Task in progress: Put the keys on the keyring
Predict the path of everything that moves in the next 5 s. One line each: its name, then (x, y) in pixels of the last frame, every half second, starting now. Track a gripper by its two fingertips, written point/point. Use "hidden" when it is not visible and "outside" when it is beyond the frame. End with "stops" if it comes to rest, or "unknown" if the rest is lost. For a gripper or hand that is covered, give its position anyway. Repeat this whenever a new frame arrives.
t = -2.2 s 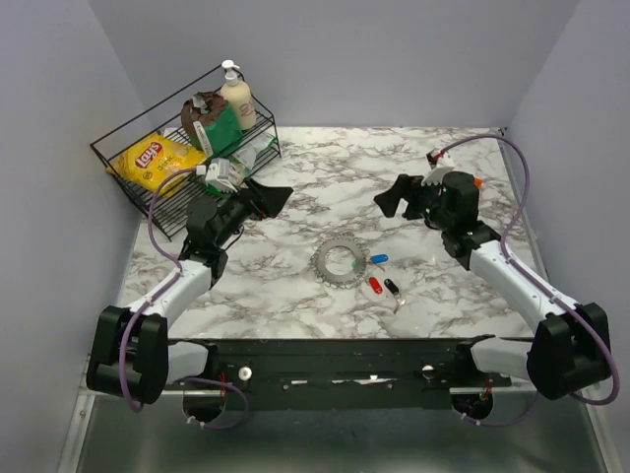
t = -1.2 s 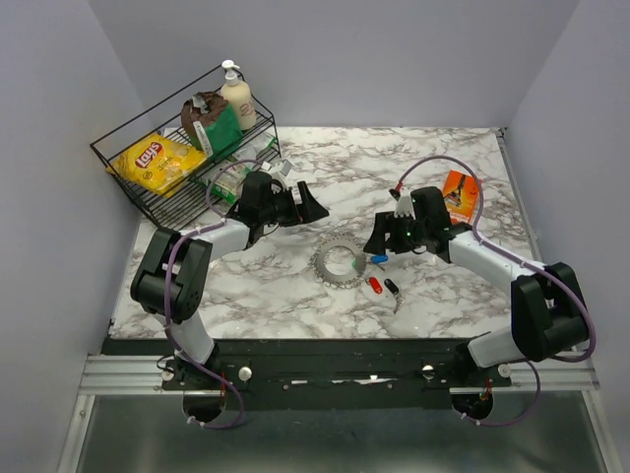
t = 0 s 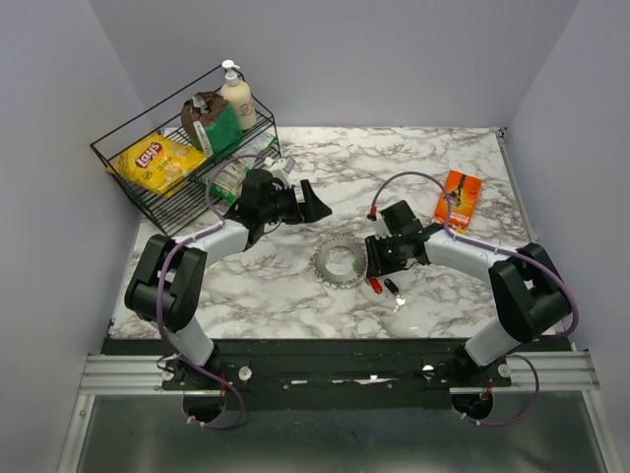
robot's left gripper: (311, 211)/(331, 210) (310, 209)/(330, 209) (308, 206)/(328, 207) (303, 215)/(325, 215) (297, 237)/(315, 237) (302, 239)/(315, 239) (307, 239)/(316, 240) (311, 243)/(317, 243) (314, 244)/(316, 244) (316, 245)/(316, 245) (316, 251)/(316, 251)
robot's right gripper: (367, 276)/(376, 274) (370, 276)/(370, 276) (368, 270)/(376, 268) (358, 249)/(372, 244) (343, 240)/(356, 236) (325, 237)/(333, 234) (321, 235)/(321, 235) (322, 244)/(322, 244) (320, 242)/(320, 242) (321, 241)/(321, 241) (327, 237)/(327, 237)

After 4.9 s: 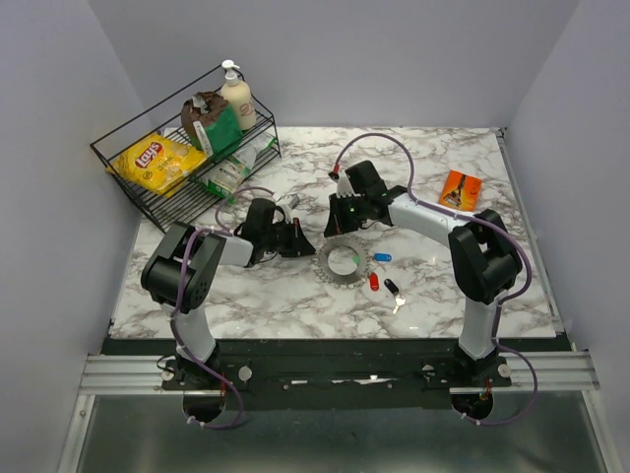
large metal keyring with coloured key tags: (344, 261) (344, 262) (344, 263) (344, 263) (344, 263) (344, 263) (344, 263) (344, 263) (339, 261) (334, 258) (330, 256)
robot's left gripper: (316, 250)/(316, 250) (311, 248)/(318, 249) (308, 240)/(321, 242) (313, 234)/(327, 237) (322, 223)/(335, 225) (334, 246)/(340, 247) (340, 268)/(340, 268) (332, 261)/(332, 261) (329, 247)/(329, 247) (330, 241)/(330, 241) (332, 241)/(332, 241)
robot's right gripper: (325, 235)/(325, 235) (332, 236)/(332, 236) (336, 231)/(341, 230) (349, 230)/(358, 228) (354, 227)/(363, 226) (353, 232)/(362, 232) (351, 237)/(364, 237) (351, 243)/(363, 243) (351, 252)/(362, 252) (346, 264)/(357, 263) (339, 269)/(350, 268)

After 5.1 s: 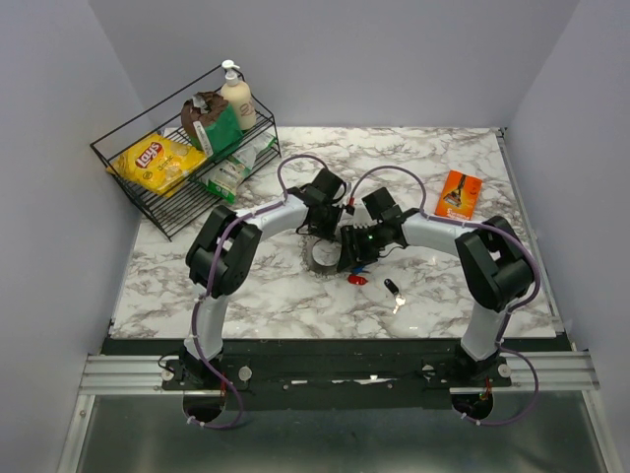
robot's left gripper: (332, 241)/(332, 241) (333, 240)/(333, 240) (325, 240)/(325, 240) (333, 235)/(340, 236) (344, 230)/(351, 230) (343, 237)/(349, 237) (346, 238)/(351, 238) (347, 239)/(351, 239) stops
robot's right gripper: (337, 270)/(348, 269) (338, 269)/(349, 267) (346, 250)/(358, 248) (350, 234)/(360, 234) (353, 227)/(361, 228) (353, 230)/(359, 231) (358, 236)/(358, 236) (357, 239)/(357, 239) (357, 239)/(357, 239) (356, 240)/(356, 240) (358, 229)/(361, 229)

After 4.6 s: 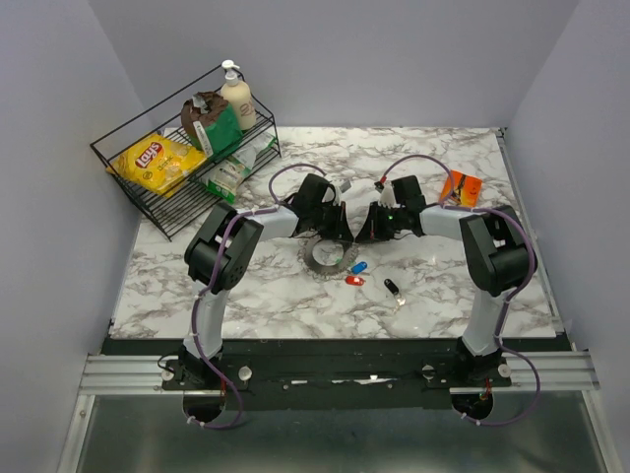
large metal keyring with coloured key tags: (330, 254) (327, 256) (326, 258) (335, 258) (360, 257) (355, 261) (357, 263) (355, 266) (351, 263) stops
robot's left gripper: (353, 239)/(353, 239) (349, 241)/(349, 241) (348, 238)/(348, 238) (352, 238)/(352, 238) (356, 239)/(356, 239) (356, 242)/(356, 242) (357, 243)/(357, 243) (357, 243)/(357, 243) (356, 243)/(356, 243) (355, 238)/(355, 242) (348, 224)/(348, 233)
robot's right gripper: (356, 240)/(356, 240) (357, 228)/(365, 229) (354, 231)/(374, 229) (353, 233)/(363, 224) (356, 235)/(362, 222) (356, 240)/(359, 229) (357, 242)/(358, 235) stops

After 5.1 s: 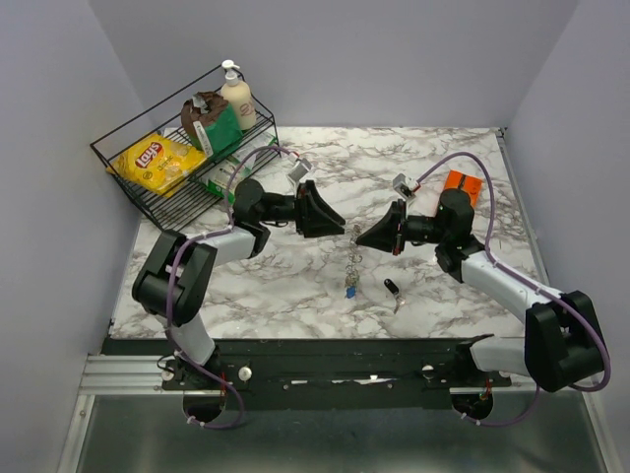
large metal keyring with coloured key tags: (352, 261) (351, 256) (351, 254) (354, 252) (355, 249) (355, 249) (354, 249) (354, 250) (354, 250) (361, 245) (355, 256)
robot's left gripper: (345, 221)/(344, 228) (345, 223)/(344, 228) (337, 198)/(339, 209) (351, 217)/(349, 226) (354, 222)/(353, 227) (356, 229)/(355, 230) (356, 229)/(356, 230) (357, 229)/(357, 229) (359, 227)/(359, 227) (355, 229)/(355, 229) (349, 235)/(349, 235)
robot's right gripper: (357, 239)/(357, 239) (358, 235)/(358, 235) (360, 232)/(360, 232) (362, 225)/(362, 225) (362, 224)/(362, 224) (362, 224)/(362, 224) (362, 224)/(362, 224) (362, 224)/(362, 224) (362, 225)/(362, 222) (370, 233)/(380, 205) (370, 235)/(380, 208)

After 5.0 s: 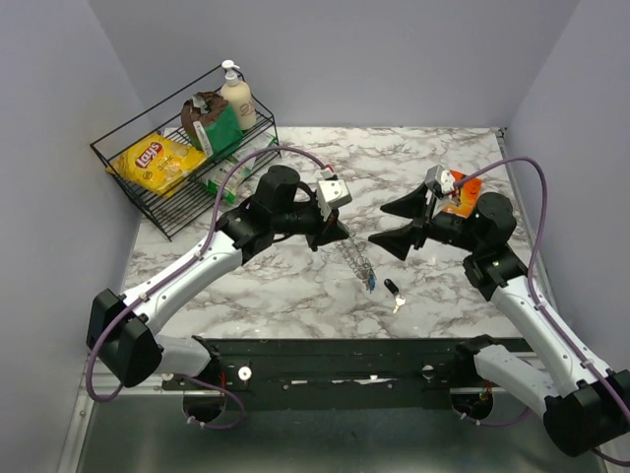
large metal keyring with coloured key tags: (355, 256) (334, 260) (341, 264) (346, 267) (352, 271) (356, 266) (353, 256) (348, 251) stops
robot's left gripper: (350, 235)/(350, 235) (340, 243)/(340, 243) (352, 246)/(352, 246) (352, 253)/(352, 253) (354, 253)/(354, 253) (352, 240)/(353, 247) (336, 217)/(339, 229) (347, 224)/(347, 234) (351, 226)/(351, 234) (353, 228)/(353, 228) (354, 231)/(354, 231)
robot's right gripper: (370, 235)/(380, 207) (368, 238)/(377, 211) (364, 255)/(364, 226) (358, 254)/(358, 240) (354, 249)/(354, 249) (354, 246)/(354, 246) (354, 234)/(354, 234) (355, 224)/(355, 224) stops

